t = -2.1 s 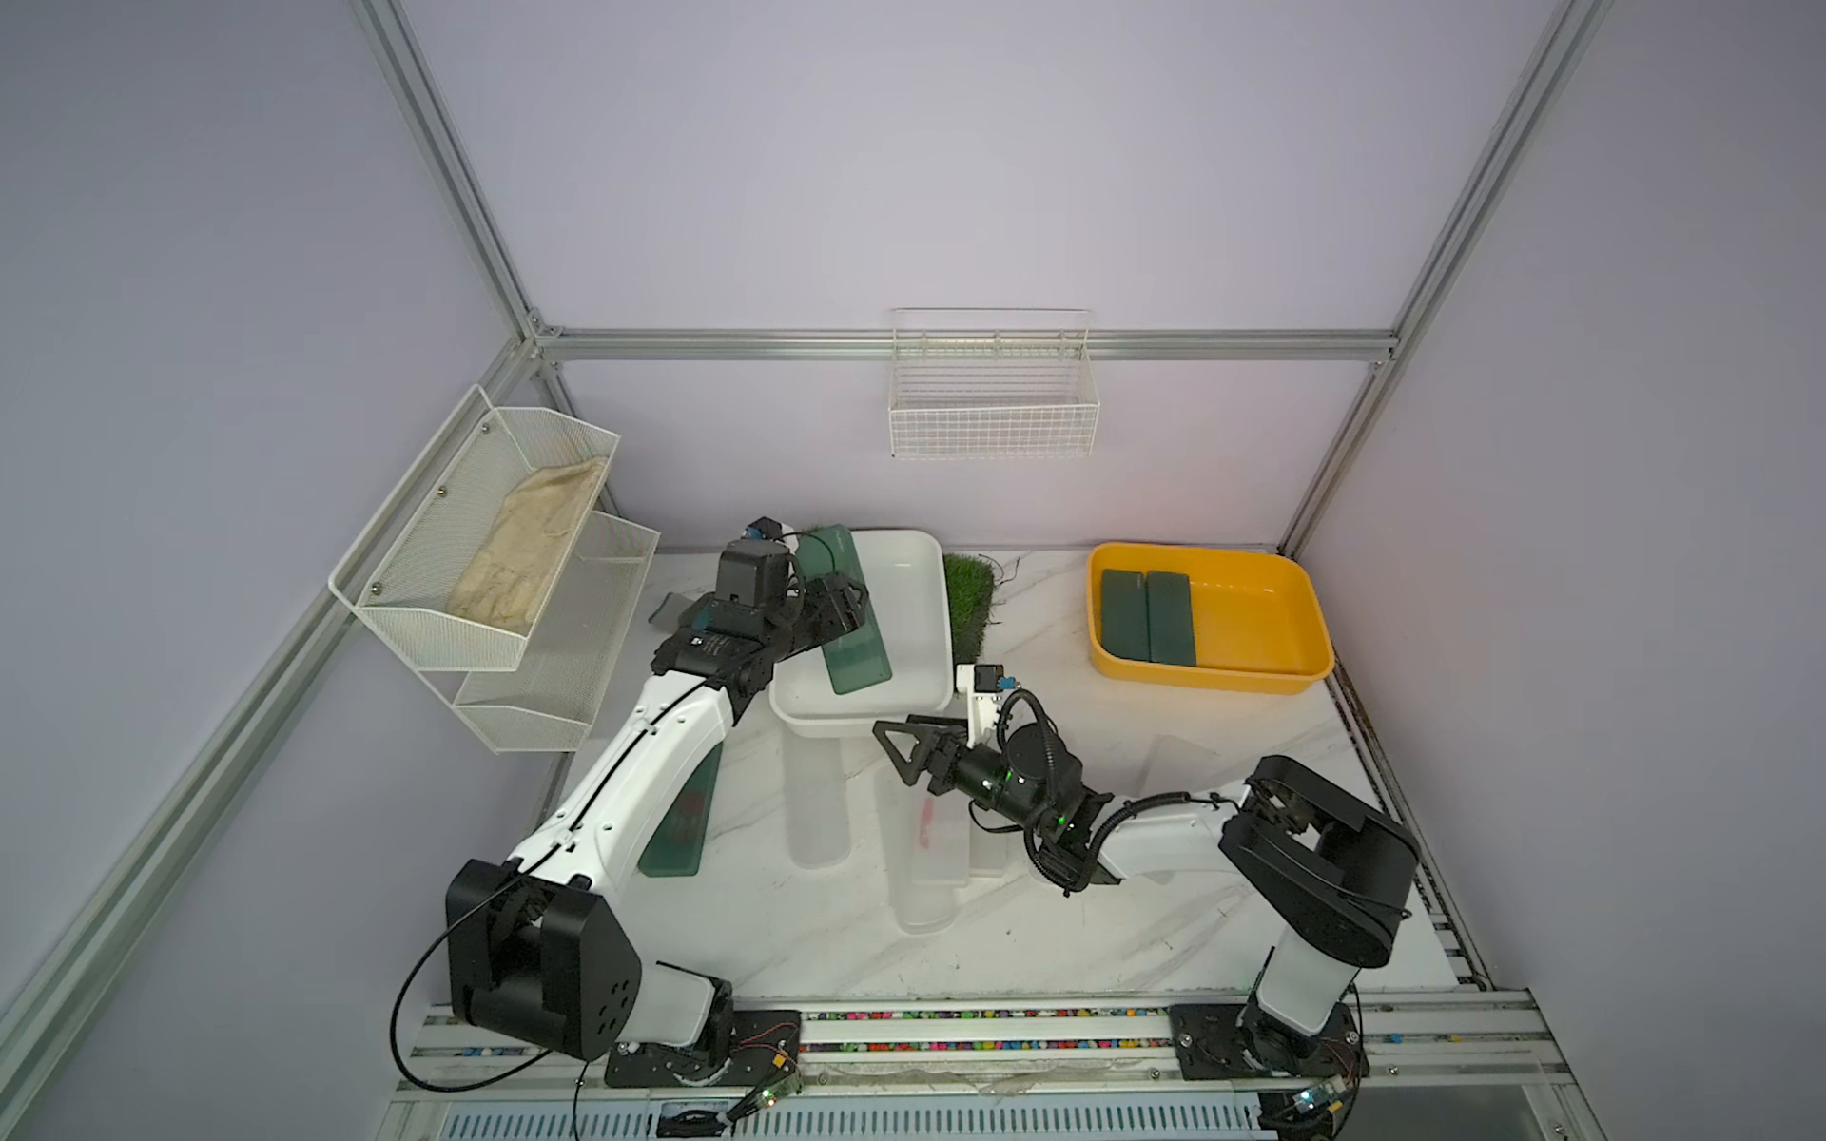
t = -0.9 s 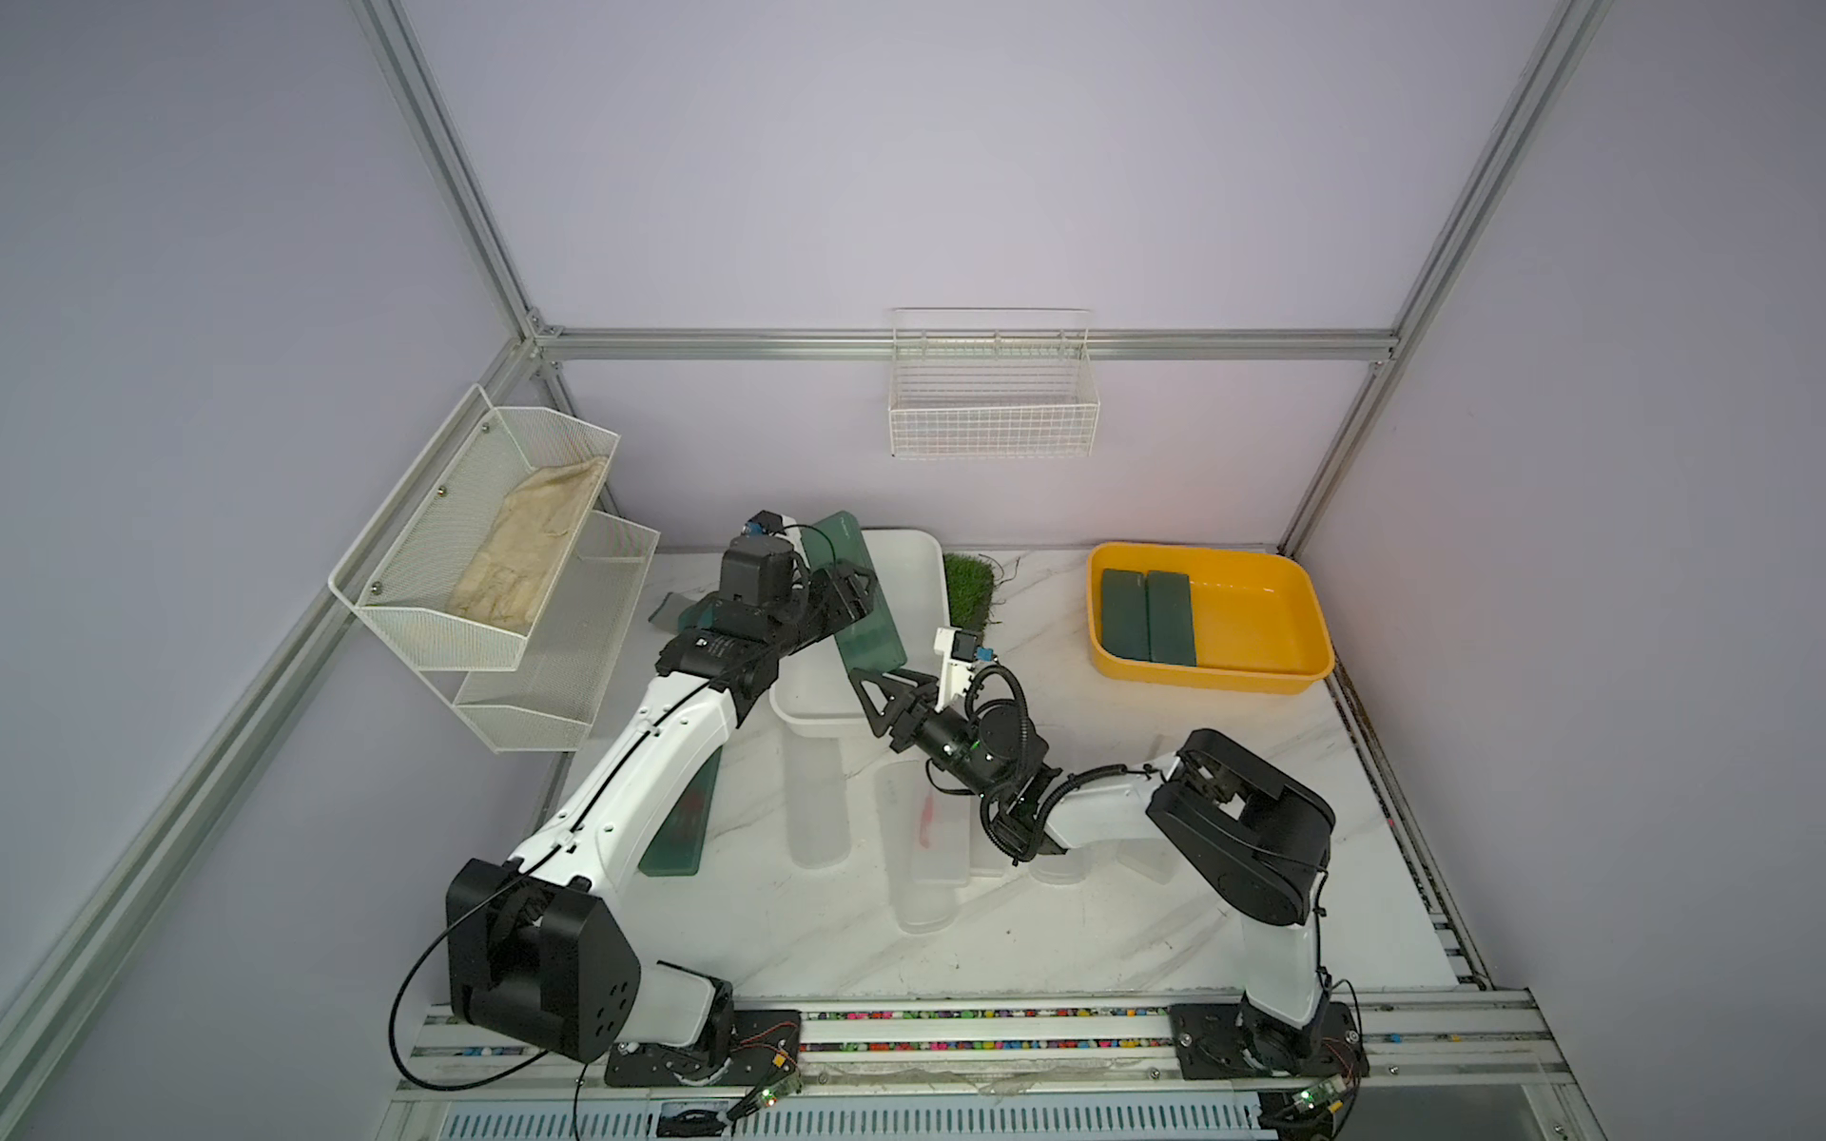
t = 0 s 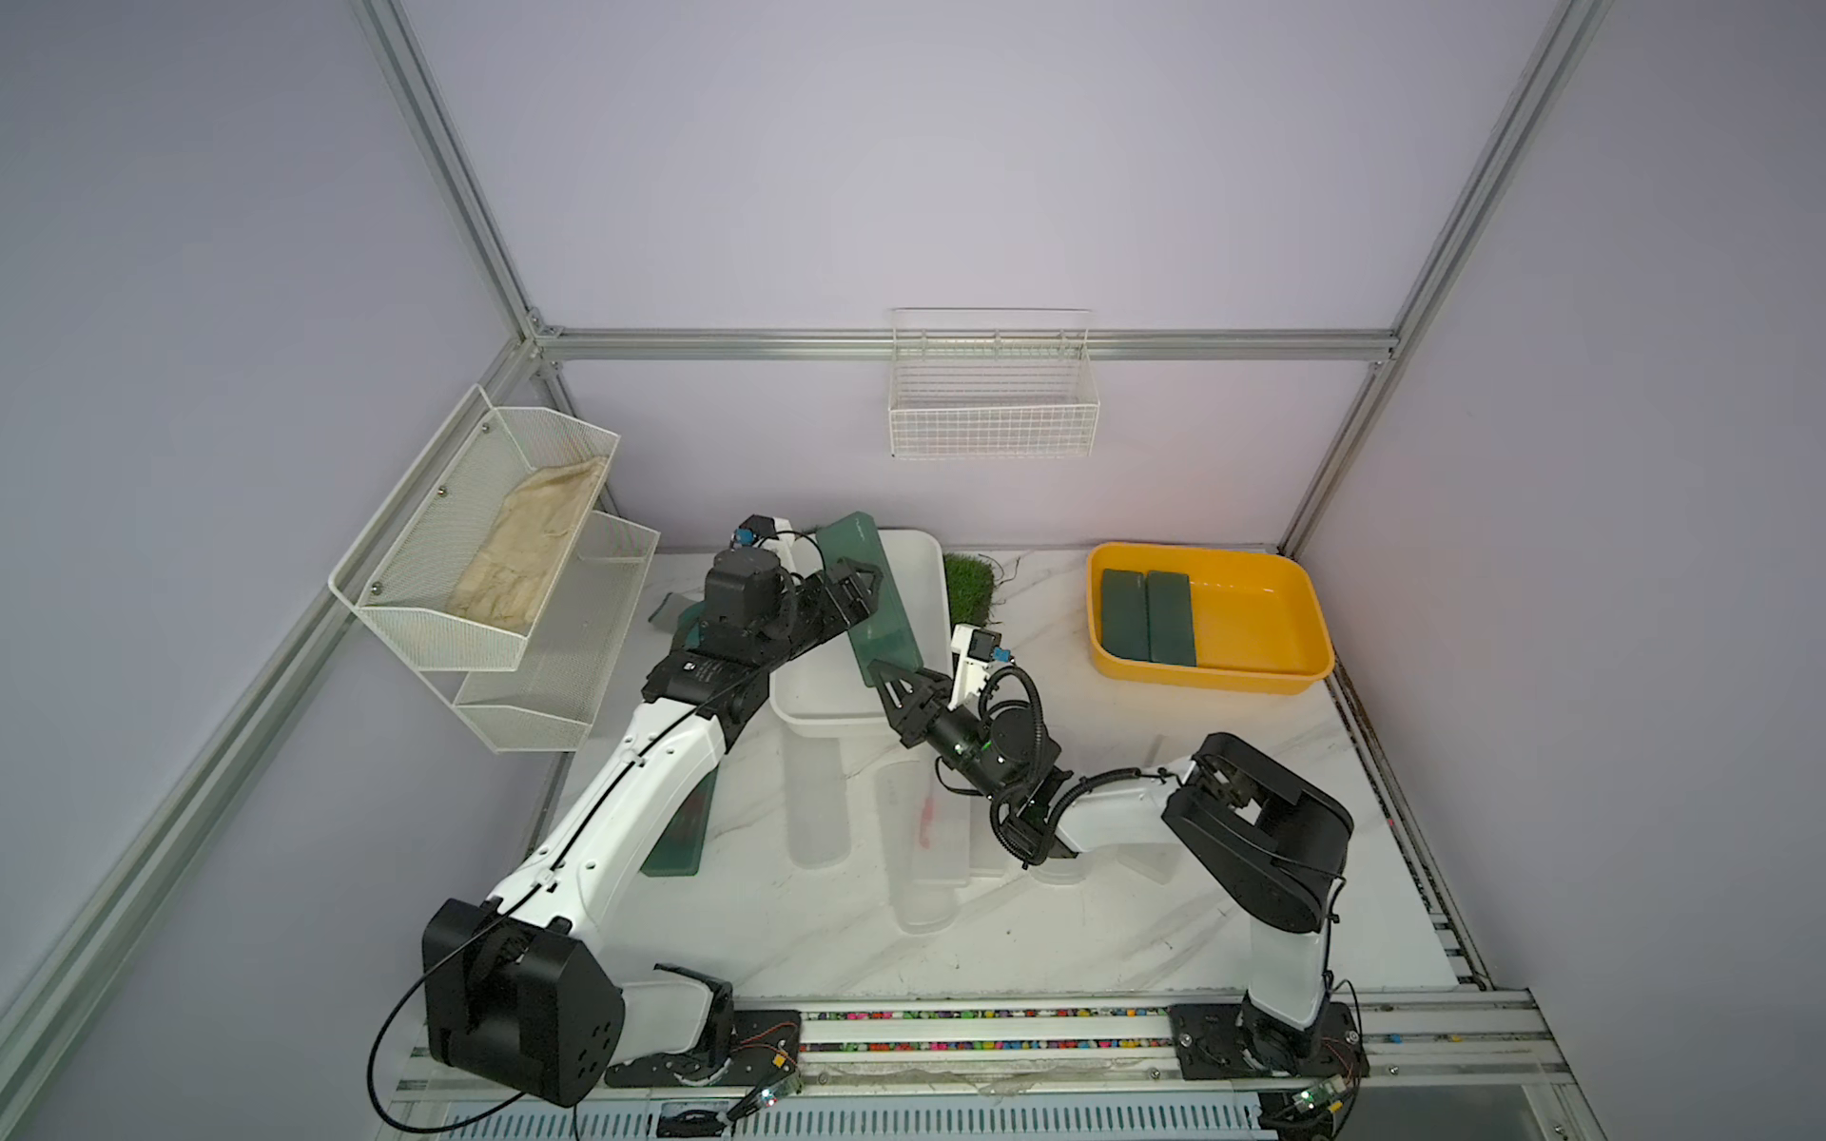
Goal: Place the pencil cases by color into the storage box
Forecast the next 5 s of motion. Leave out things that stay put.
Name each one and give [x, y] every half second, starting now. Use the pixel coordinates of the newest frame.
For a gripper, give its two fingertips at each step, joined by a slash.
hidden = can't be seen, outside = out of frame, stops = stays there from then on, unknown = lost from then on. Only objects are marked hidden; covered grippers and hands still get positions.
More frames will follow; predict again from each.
dark green pencil case: [870, 599] [930, 599] [1136, 585] [1233, 622] [1230, 625] [1224, 616] [1221, 610] [1215, 611] [1220, 617] [1231, 627] [1235, 630]
robot's left gripper: [832, 601]/[880, 572] [814, 595]/[873, 570] [850, 629]/[920, 630] [937, 712]/[1004, 744] [952, 708]/[1018, 741] [955, 711]/[1020, 745] [958, 708]/[1023, 741] [940, 706]/[1008, 736] [918, 707]/[988, 732] [868, 721]/[941, 741] [763, 727]/[841, 738]
robot's right gripper: [872, 665]/[883, 662] [933, 660]/[944, 661] [1126, 621]/[1136, 634] [1224, 636]/[1229, 654] [1229, 636]/[1232, 653] [1223, 626]/[1226, 646] [1226, 605]/[1232, 647] [1201, 607]/[1219, 653] [1194, 612]/[1216, 659] [1215, 621]/[1247, 670] [1121, 608]/[1177, 636]

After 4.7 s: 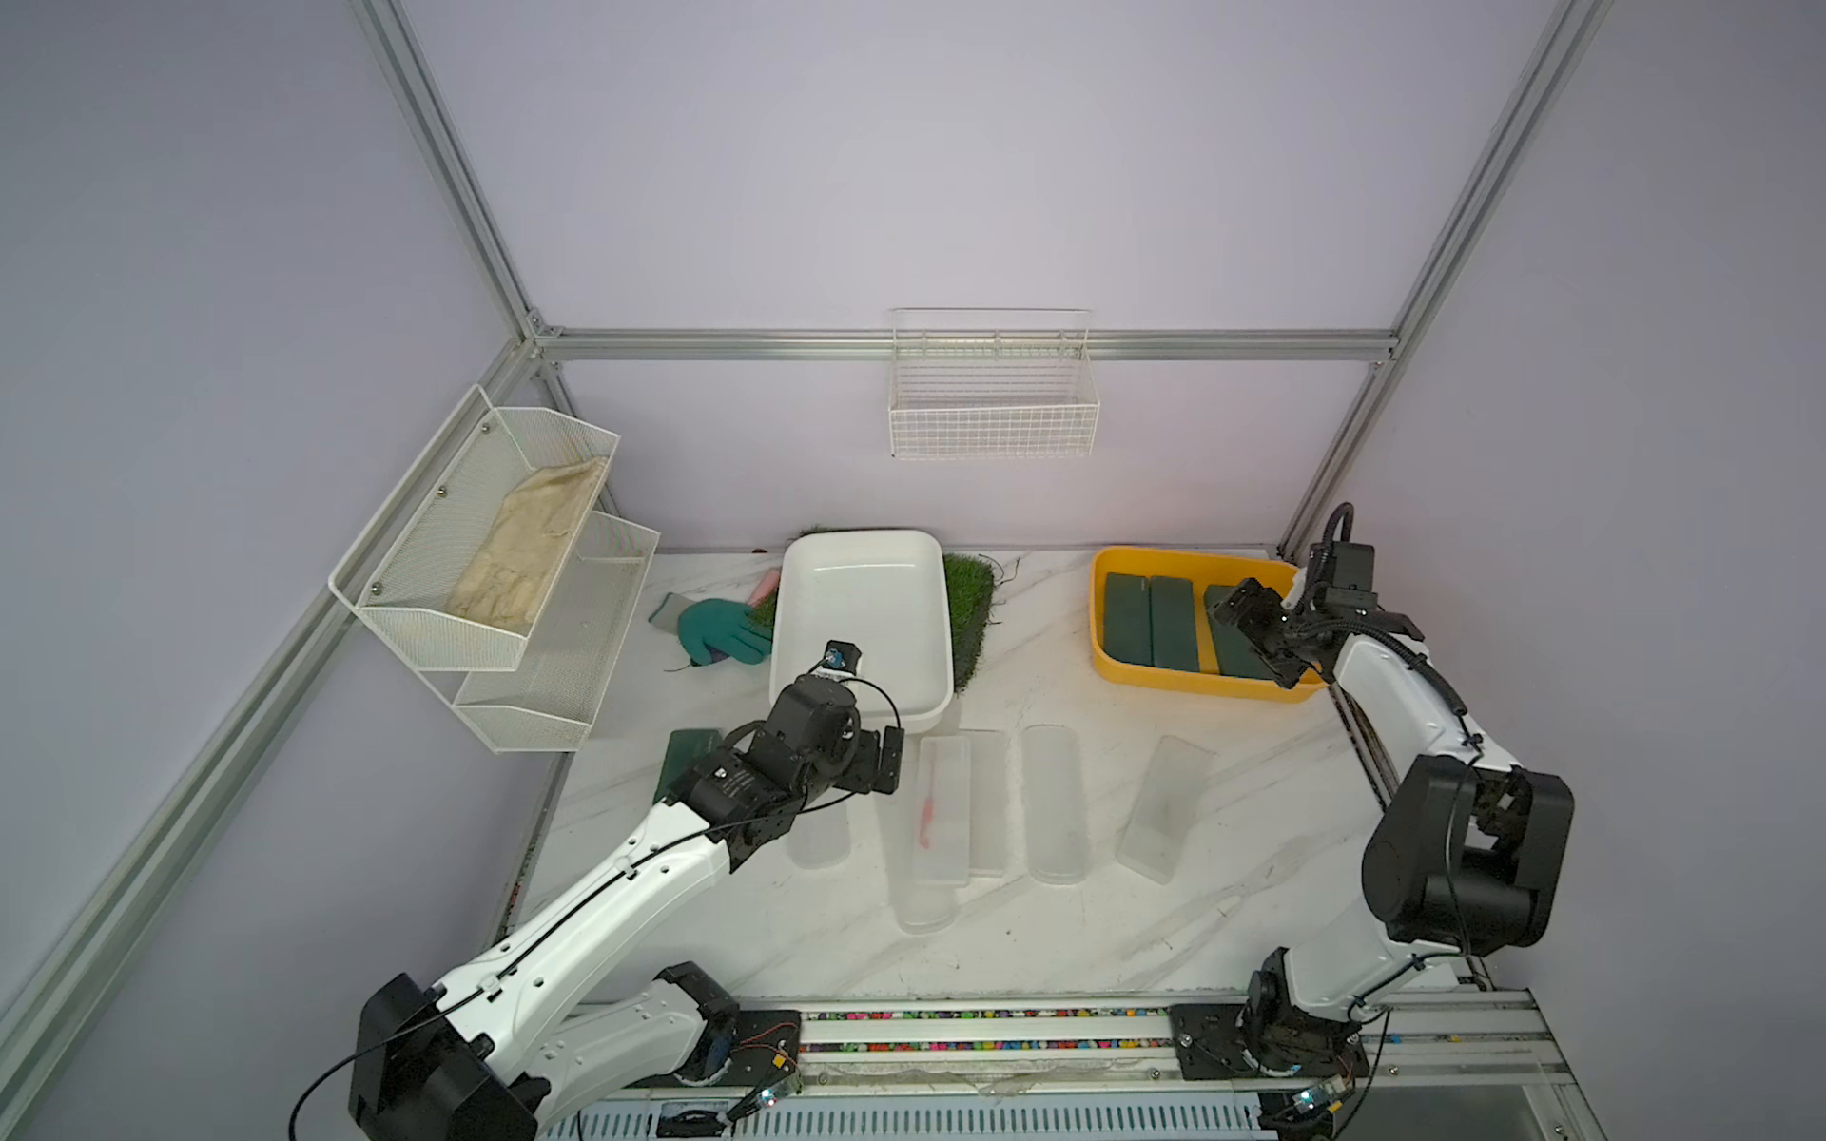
dark green pencil case: [682, 802] [682, 802] [682, 802] [682, 802] [682, 802] [682, 802] [687, 802] [699, 774] [718, 747] [738, 737] [742, 743]
robot's left gripper: [825, 723]/[899, 739] [726, 740]/[805, 746] [668, 764]/[746, 756] [662, 758]/[734, 752] [659, 740]/[728, 739] [669, 752]/[731, 753] [677, 753]/[722, 751] [665, 727]/[711, 710] [661, 688]/[706, 661] [682, 682]/[726, 651] [682, 691]/[726, 659]
robot's right gripper: [1209, 607]/[1254, 652] [1051, 634]/[1111, 649] [925, 723]/[985, 710] [923, 740]/[980, 718] [926, 748]/[982, 722] [928, 750]/[983, 721] [927, 749]/[983, 721] [922, 757]/[978, 726] [858, 826]/[919, 774] [773, 887]/[836, 821] [743, 831]/[809, 773]

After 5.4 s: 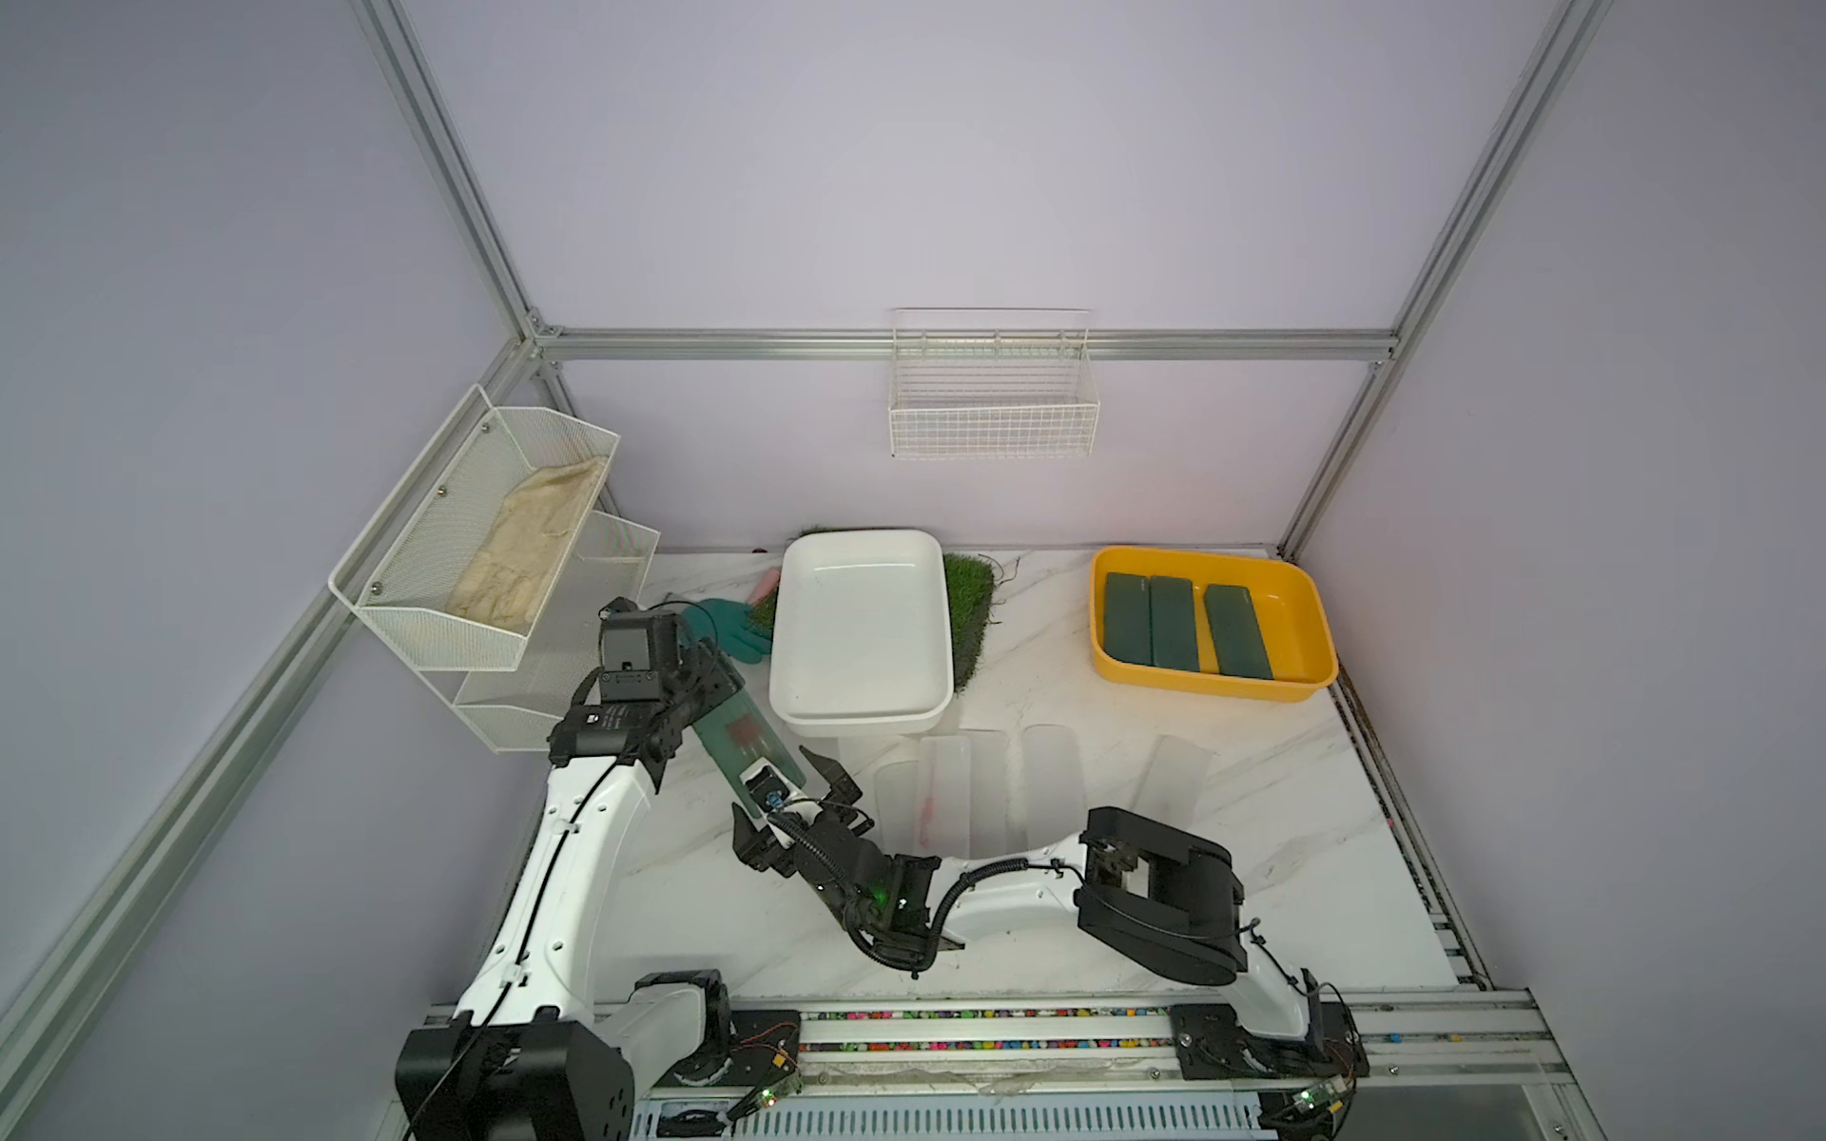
dark green pencil case: [745, 747] [748, 750] [750, 750] [839, 706] [944, 660] [1113, 608] [1177, 606] [1230, 610] [1269, 617] stops
robot's left gripper: [682, 692]/[726, 661] [684, 697]/[729, 666] [683, 701]/[732, 667] [684, 686]/[748, 644] [778, 641]/[847, 625] [904, 648]/[974, 670] [937, 679]/[1004, 717] [940, 697]/[1003, 744] [952, 726]/[1009, 777] stops
robot's right gripper: [734, 807]/[798, 752] [734, 793]/[799, 741] [735, 786]/[784, 746] [789, 781]/[840, 745] [950, 717]/[1009, 701] [1089, 642]/[1149, 648] [1147, 625]/[1201, 639] [1205, 618]/[1257, 637] [1243, 624]/[1296, 640] [1271, 622]/[1324, 636] [1259, 637]/[1310, 647]

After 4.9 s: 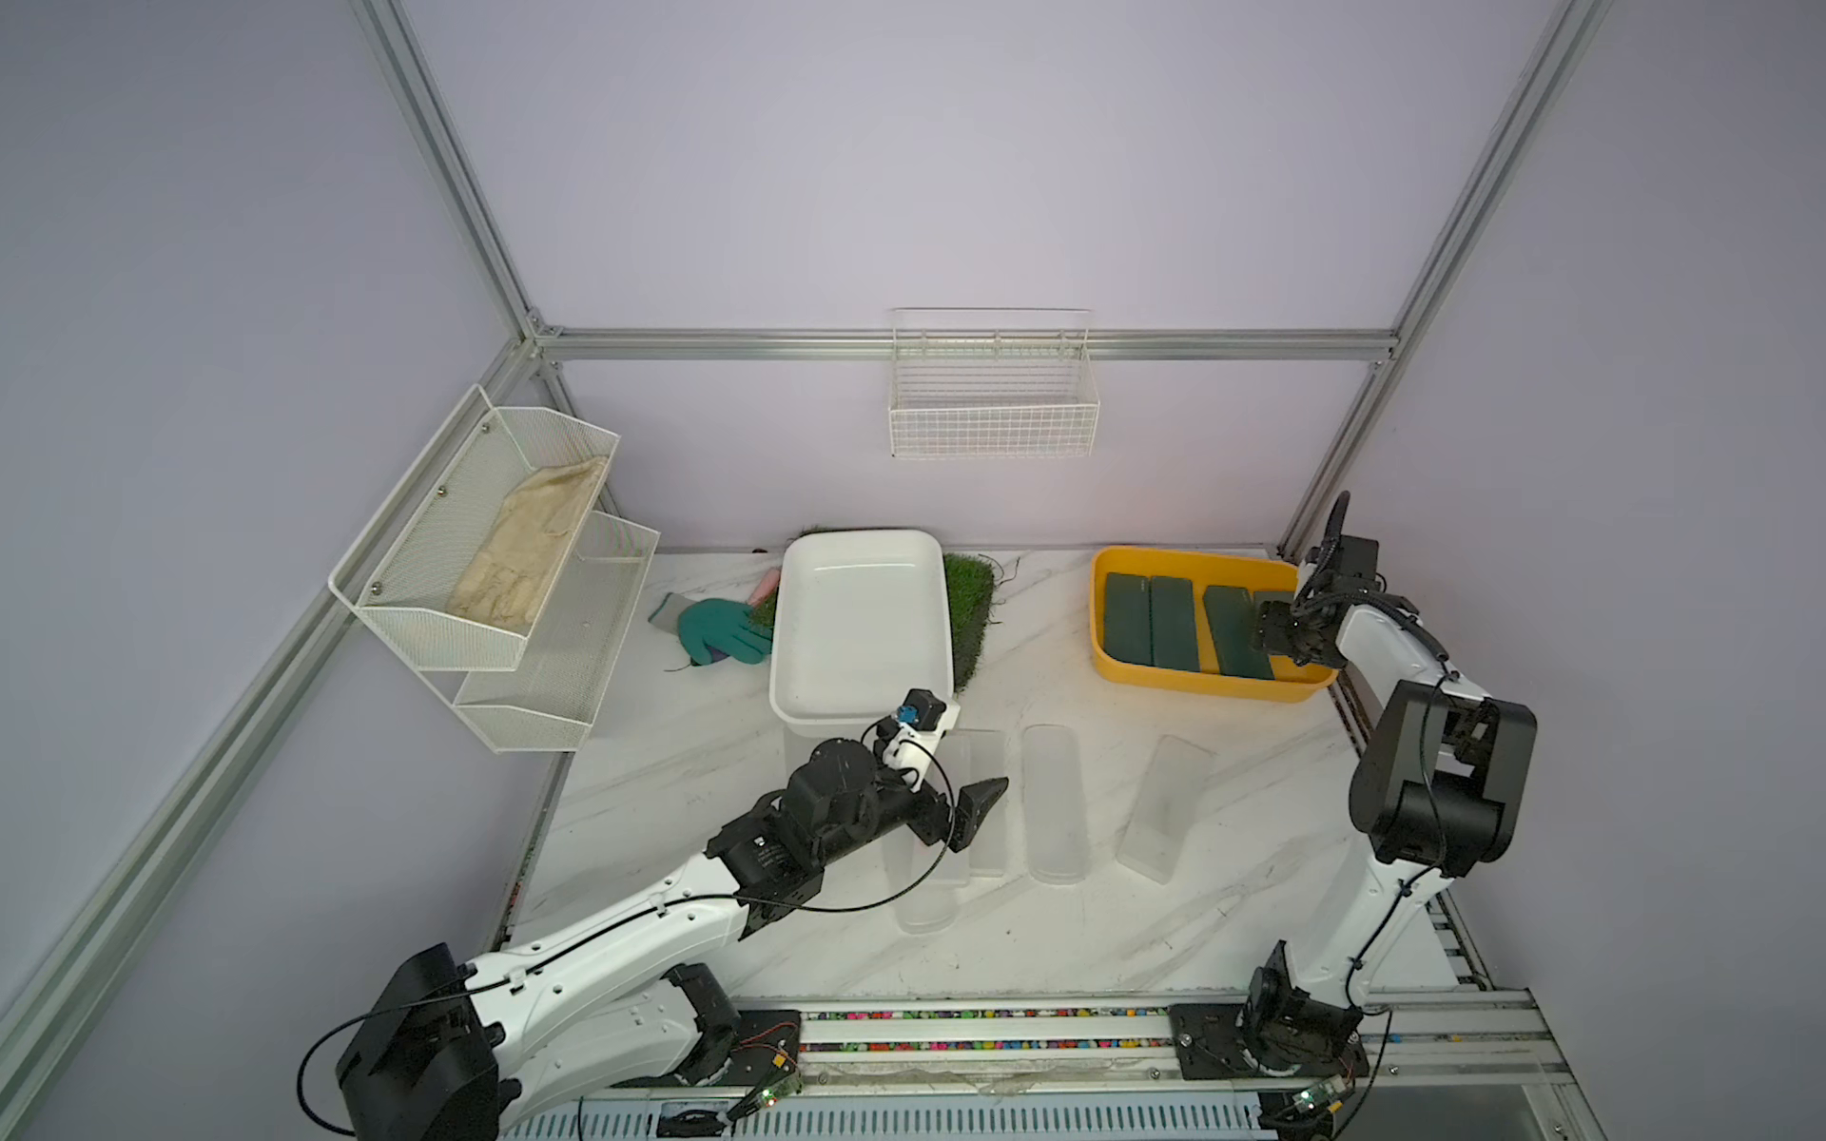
robot's left gripper: [949, 732]/[1006, 783] [944, 733]/[1002, 783] [936, 728]/[995, 777] [931, 726]/[992, 773] [930, 734]/[992, 777] [926, 737]/[988, 779] [905, 725]/[972, 761] [830, 722]/[905, 740] [782, 730]/[859, 733] [756, 730]/[831, 721] [738, 692]/[807, 676]
robot's right gripper: [1260, 633]/[1311, 645] [1257, 651]/[1307, 659] [1259, 639]/[1327, 650] [1271, 621]/[1313, 630] [1262, 634]/[1296, 641] [1254, 621]/[1312, 632] [1202, 559]/[1266, 575] [1093, 613]/[1154, 631] [999, 672]/[1058, 681] [958, 671]/[1015, 678] [953, 681]/[1009, 686]

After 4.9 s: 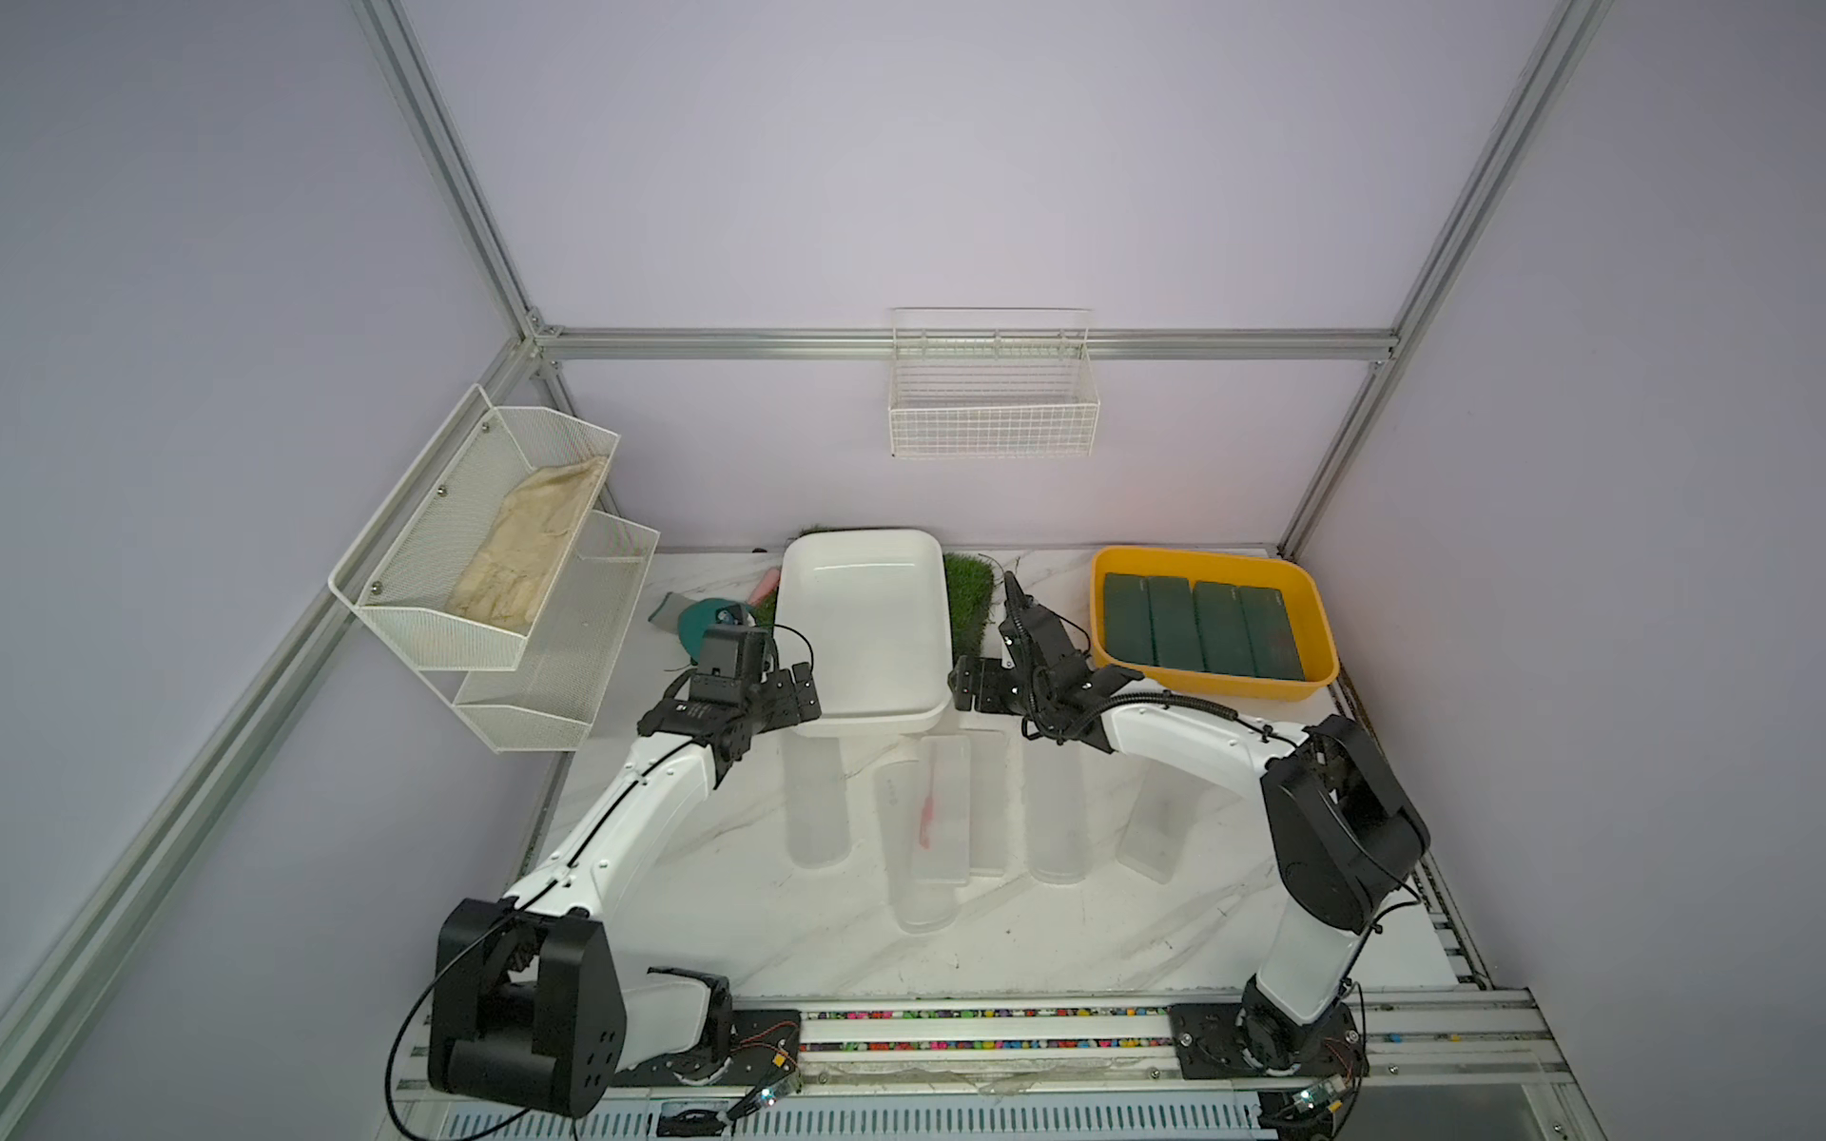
white storage box: [862, 628] [862, 628] [866, 625] [856, 579] [841, 606] [817, 642] [785, 622] [777, 585] [779, 570] stops
translucent white pencil case: [813, 793] [813, 793] [813, 793] [813, 793] [813, 793] [813, 793] [813, 793] [814, 791] [816, 782] [840, 769] [889, 758]
translucent pencil case with pink mark: [941, 810] [941, 810] [941, 810] [941, 810] [941, 810] [941, 810] [941, 810] [941, 810] [941, 810] [949, 809] [1008, 806]
translucent white pencil case: [1053, 802] [1053, 802] [1053, 802] [1053, 802] [1053, 802] [1053, 802] [1053, 802] [1053, 802] [1053, 802] [1059, 803] [1100, 814]
robot's left gripper: [738, 702]/[808, 686] [752, 665]/[801, 654] [786, 665]/[791, 665] [773, 620]/[777, 620] [751, 646]/[755, 645] [716, 690]/[721, 689] [691, 673]/[695, 671] [692, 643]/[697, 641] [698, 633]/[702, 631] stops
robot's right gripper: [950, 678]/[1006, 684] [962, 692]/[1018, 697] [960, 697]/[1016, 701] [965, 690]/[1021, 694] [973, 720]/[1031, 721] [919, 793]/[977, 782] [847, 865]/[903, 833] [772, 907]/[822, 854] [731, 888]/[782, 834] [783, 818]/[842, 786] [893, 773]/[955, 763]

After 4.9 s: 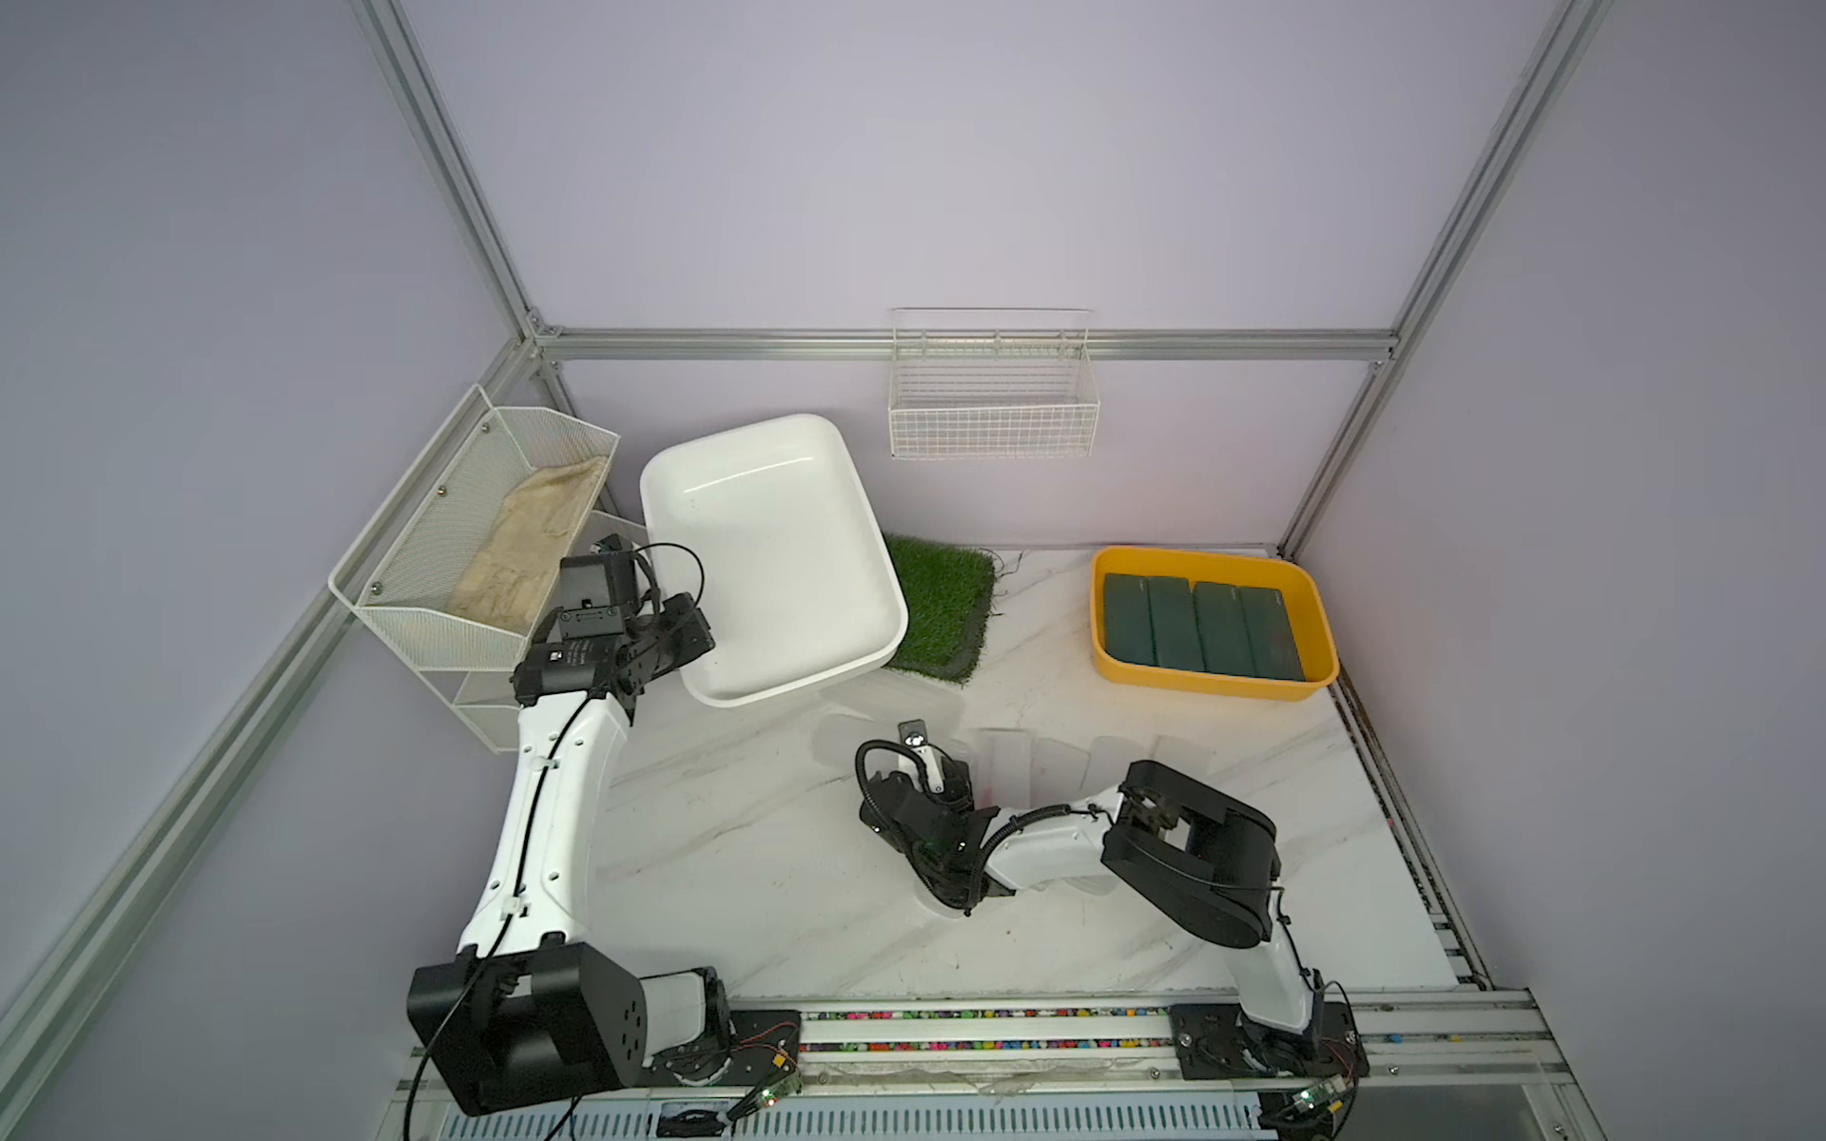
white storage box: [773, 559] [778, 603] [771, 666] [763, 728] [723, 773] [689, 801] [685, 804] [690, 794] [696, 781] stops
translucent pencil case with pink mark: [1001, 804] [1050, 816] stops
translucent white pencil case: [1007, 799] [1067, 796] stops
robot's left gripper: [692, 627]/[696, 625] [698, 669]/[702, 667] [718, 771]/[722, 768] [725, 819]/[728, 815] [705, 873]/[707, 869] [672, 911]/[677, 900] [681, 916]/[694, 883] [697, 907]/[718, 857] [718, 880]/[749, 830] [718, 856]/[772, 802] [724, 857]/[779, 805]
robot's right gripper: [880, 775]/[942, 763] [949, 754]/[1012, 754] [974, 700]/[1039, 708] [1005, 674]/[1070, 687] [997, 685]/[1060, 696] [990, 695]/[1052, 704] [965, 688]/[1026, 695] [938, 701]/[999, 696] [924, 719]/[983, 702] [911, 754]/[963, 724] [911, 776]/[959, 739]

